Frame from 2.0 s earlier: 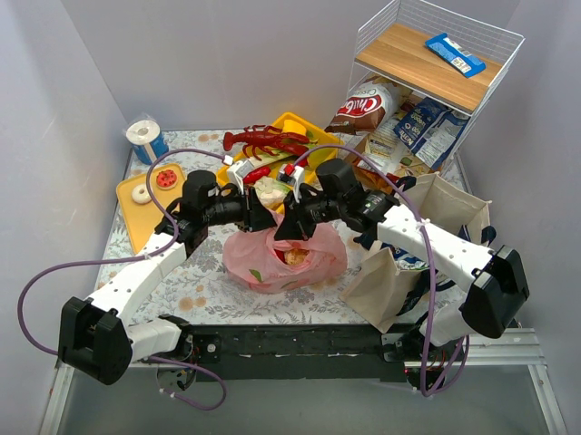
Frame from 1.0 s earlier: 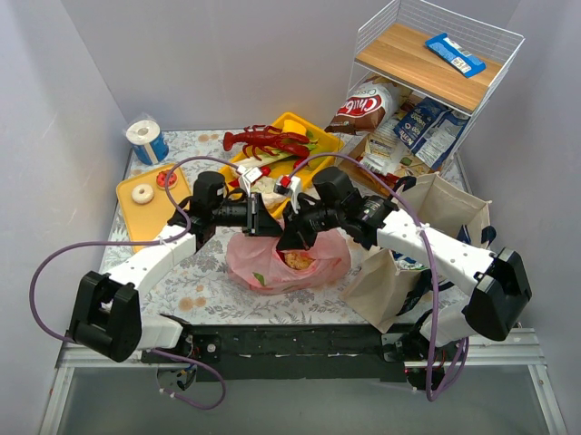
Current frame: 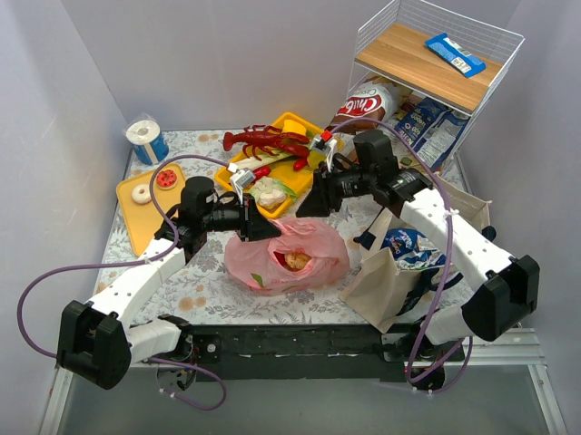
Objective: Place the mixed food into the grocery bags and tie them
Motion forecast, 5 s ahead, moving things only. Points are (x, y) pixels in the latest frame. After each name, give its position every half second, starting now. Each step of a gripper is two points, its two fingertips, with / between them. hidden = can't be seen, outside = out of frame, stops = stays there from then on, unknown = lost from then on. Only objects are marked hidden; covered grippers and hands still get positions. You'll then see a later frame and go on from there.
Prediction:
robot's right gripper: (296, 213)/(298, 208) (293, 231)/(293, 231) (287, 235)/(288, 234) (280, 236)/(282, 233) (279, 239)/(279, 239) (281, 240)/(281, 240) (286, 243)/(286, 242) (275, 224)/(284, 203) (294, 229)/(297, 223) (291, 237)/(291, 237) (286, 250)/(286, 250)

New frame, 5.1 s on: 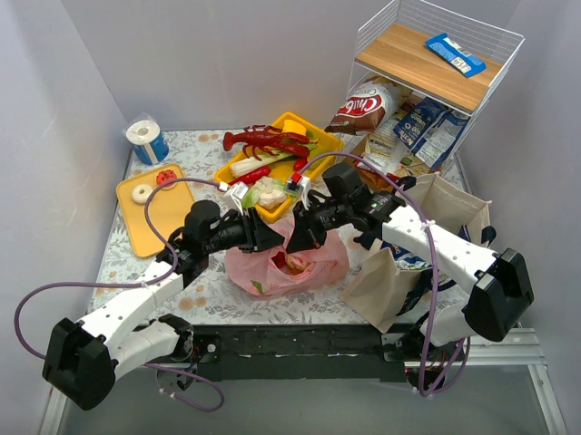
robot's left gripper: (280, 239)/(286, 239) (284, 236)/(290, 236) (289, 246)/(290, 246) (287, 235)/(288, 236) (285, 235)/(286, 235) (282, 234)/(282, 234) (272, 223)/(286, 233) (271, 221)/(288, 233) (285, 231)/(286, 232) (287, 235)/(288, 236) (289, 234)/(290, 236)
robot's right gripper: (285, 250)/(285, 250) (284, 252)/(284, 252) (282, 252)/(285, 247) (282, 233)/(287, 220) (279, 258)/(282, 247) (279, 251)/(279, 251) (287, 241)/(287, 241) (287, 239)/(287, 239) (287, 238)/(287, 238) (293, 221)/(299, 214) (295, 234)/(296, 233)

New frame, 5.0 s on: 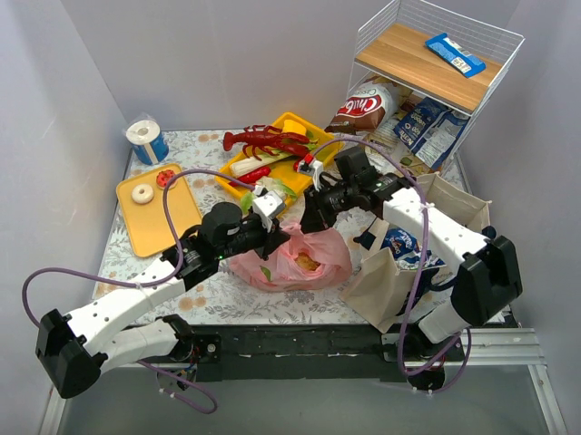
pink plastic bag: (290, 258) (293, 265) (293, 271) stops
robot's left gripper: (289, 235)/(290, 236) (285, 220)/(286, 221) (288, 234)/(290, 235) (287, 237)/(289, 238) (292, 242)/(294, 243) (292, 244)/(294, 245) (292, 247)/(293, 247) (279, 239)/(293, 244) (267, 234)/(281, 238) (278, 241)/(285, 243) (282, 238)/(283, 238)
robot's right gripper: (296, 232)/(297, 231) (283, 259)/(283, 259) (288, 257)/(293, 251) (289, 254)/(290, 252) (287, 256)/(288, 254) (284, 265)/(287, 257) (282, 261)/(285, 252) (287, 258)/(287, 258) (291, 260)/(291, 260) stops

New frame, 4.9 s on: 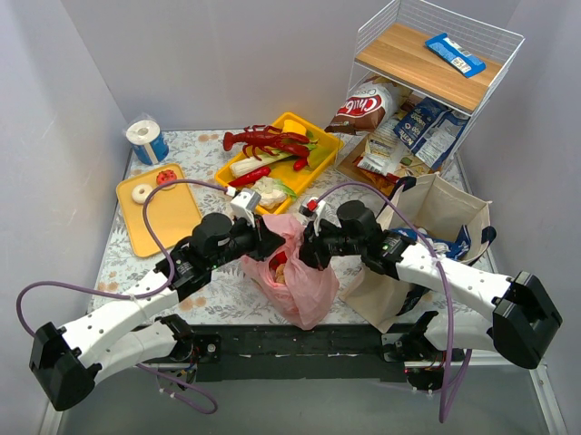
robot's left gripper: (283, 238)/(284, 238) (280, 240)/(282, 240) (277, 239)/(283, 242) (279, 238)/(290, 243) (291, 240)/(294, 241) (286, 232)/(288, 232) (286, 233)/(287, 233) (268, 216)/(289, 212) (285, 234)/(304, 221) (296, 234)/(304, 227) (283, 237)/(284, 236)
robot's right gripper: (291, 260)/(291, 260) (296, 255)/(296, 255) (301, 257)/(301, 257) (301, 262)/(301, 262) (301, 262)/(301, 262) (307, 243)/(307, 243) (309, 240)/(309, 240) (306, 239)/(306, 239) (301, 238)/(301, 238) (299, 243)/(299, 243) (300, 246)/(306, 240)

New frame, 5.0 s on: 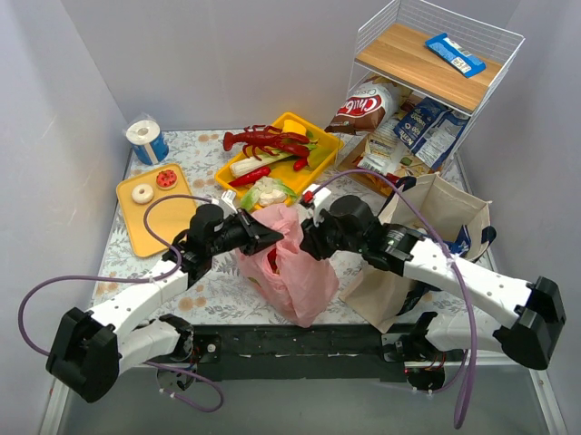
robot's left gripper: (283, 236)/(283, 235) (284, 235)/(284, 235) (278, 232)/(278, 232) (276, 237)/(276, 237) (276, 234)/(276, 234) (277, 234)/(277, 233) (278, 234)/(279, 233) (270, 225)/(277, 218) (254, 223)/(266, 220) (257, 222)/(268, 225) (264, 223)/(275, 230)
robot's right gripper: (300, 245)/(307, 239) (293, 259)/(297, 255) (294, 272)/(299, 266) (299, 243)/(301, 240) (289, 257)/(292, 249) (289, 247)/(291, 239) (285, 245)/(285, 245) (288, 250)/(288, 250) stops

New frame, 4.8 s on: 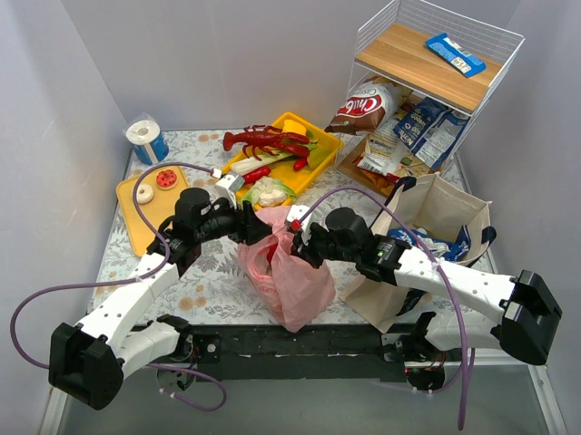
pink plastic bag: (286, 267) (286, 267) (286, 267) (288, 265) (287, 263) (287, 263) (287, 264) (287, 265) (293, 257) (301, 246) (304, 244)
robot's left gripper: (262, 224)/(273, 229) (268, 222)/(276, 231) (274, 223)/(275, 223) (269, 219)/(270, 220) (257, 226)/(258, 226) (247, 235)/(248, 235) (246, 228)/(266, 235) (258, 230)/(268, 235) (260, 223)/(262, 224) (245, 228)/(246, 227) (226, 237)/(227, 236)
robot's right gripper: (288, 251)/(288, 251) (288, 251)/(288, 251) (289, 250)/(289, 250) (298, 243)/(298, 243) (313, 235)/(313, 235) (321, 239)/(321, 239) (317, 243)/(317, 243) (316, 243)/(316, 243) (320, 225)/(320, 225) (353, 211)/(353, 211) (368, 209)/(368, 209)

